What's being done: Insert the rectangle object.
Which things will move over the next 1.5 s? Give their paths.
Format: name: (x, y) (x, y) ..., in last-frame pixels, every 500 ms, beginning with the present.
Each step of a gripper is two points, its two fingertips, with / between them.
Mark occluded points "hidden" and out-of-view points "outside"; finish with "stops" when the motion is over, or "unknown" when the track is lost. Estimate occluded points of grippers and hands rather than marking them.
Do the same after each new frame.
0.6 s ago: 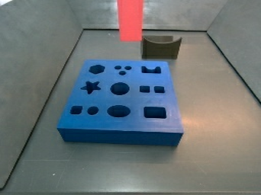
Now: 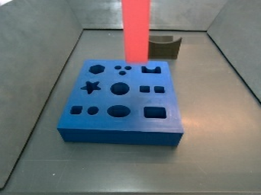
red rectangular block: (136, 21) (146, 58) (155, 70) (165, 75)
robot gripper: outside (129, 47)/(164, 49) (138, 60)/(173, 62) (150, 65)/(185, 67)

